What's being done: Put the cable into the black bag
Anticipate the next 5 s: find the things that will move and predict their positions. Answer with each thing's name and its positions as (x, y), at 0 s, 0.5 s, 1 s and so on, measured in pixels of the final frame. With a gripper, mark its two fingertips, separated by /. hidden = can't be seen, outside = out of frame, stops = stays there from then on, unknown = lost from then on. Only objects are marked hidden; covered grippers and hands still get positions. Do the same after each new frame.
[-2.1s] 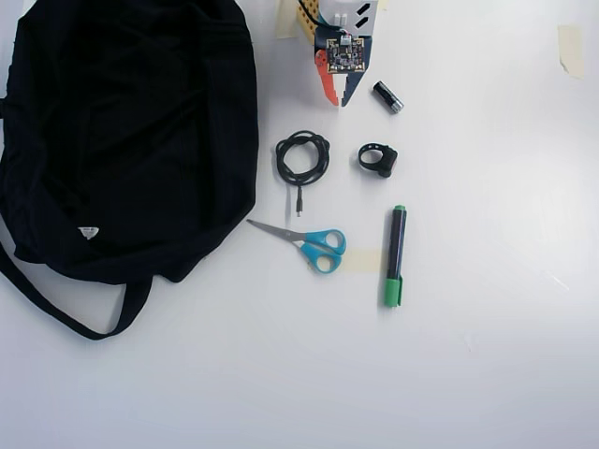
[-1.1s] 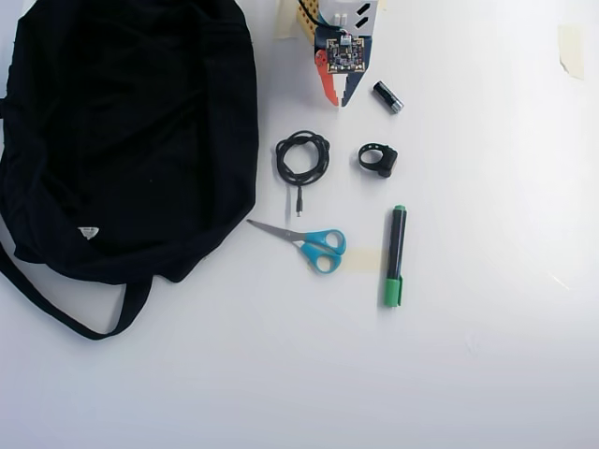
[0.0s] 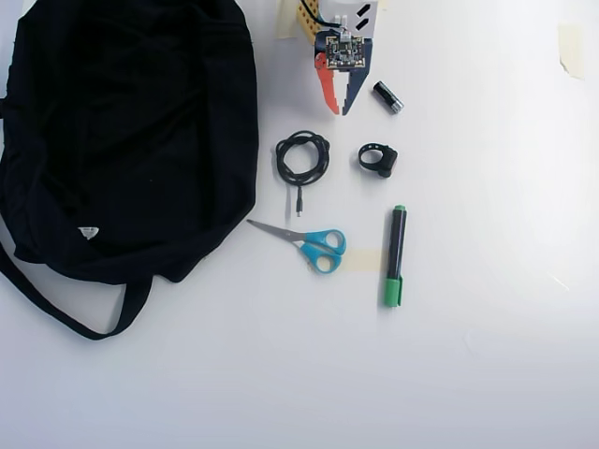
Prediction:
gripper: (344, 123)/(344, 123) (359, 156)/(359, 156) (372, 186)/(372, 186) (363, 242)/(363, 242) (375, 256)/(375, 256) (373, 259)/(373, 259) (357, 262)/(357, 262) (352, 223)/(352, 223) (357, 169)/(357, 169) (356, 160)/(356, 160) (356, 160)/(356, 160)

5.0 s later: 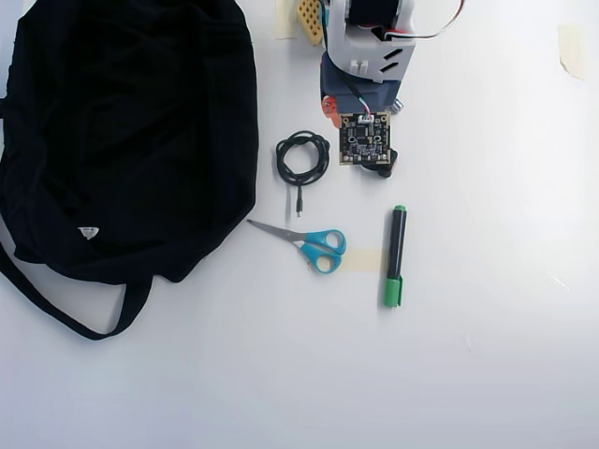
gripper: (356, 160)/(356, 160) (356, 160)/(355, 159) (354, 154)/(330, 127) (354, 157)/(329, 131) (354, 159)/(328, 134) (353, 164)/(327, 140) (348, 166)/(324, 142) (347, 169)/(324, 145) (344, 175)/(323, 151) (344, 175)/(323, 151) (342, 179)/(322, 155)

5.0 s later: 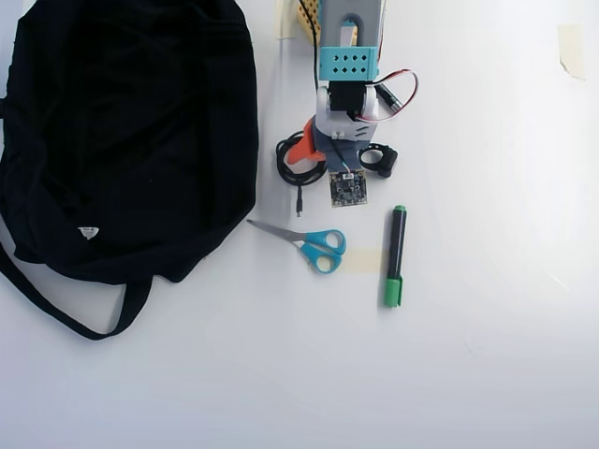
coiled black cable: (302, 163) (302, 163) (305, 164) (314, 169) (315, 170) (316, 168) (318, 149) (315, 133) (287, 123) (243, 101) (192, 65)
gripper: (342, 179)/(322, 155) (342, 179)/(322, 155) (343, 182)/(336, 174) (343, 181)/(342, 180) (343, 182)/(342, 180) (346, 187)/(344, 185) (348, 167)/(347, 166) (342, 154)/(342, 154) (309, 145)/(308, 145) (251, 129)/(251, 129) (199, 91)/(199, 90)

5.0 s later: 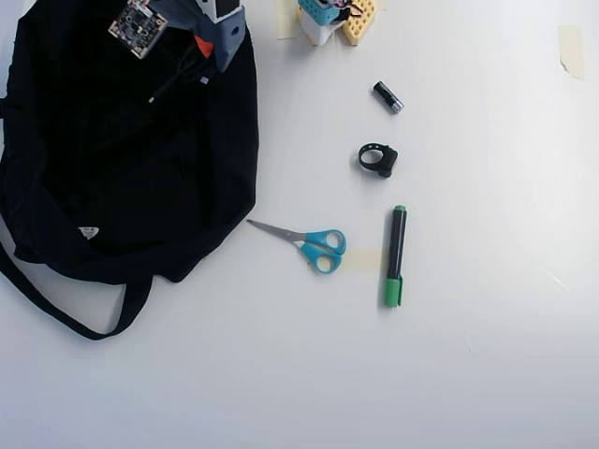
coiled black cable: (192, 65) (134, 51) (136, 66) (150, 87) stops
gripper: (199, 91)/(199, 90) (121, 73)/(121, 73) (119, 83)/(138, 69) (174, 112)/(176, 109) (349, 157)/(349, 157) (354, 138)/(354, 138) (352, 124)/(352, 124) (347, 120)/(347, 120) stops

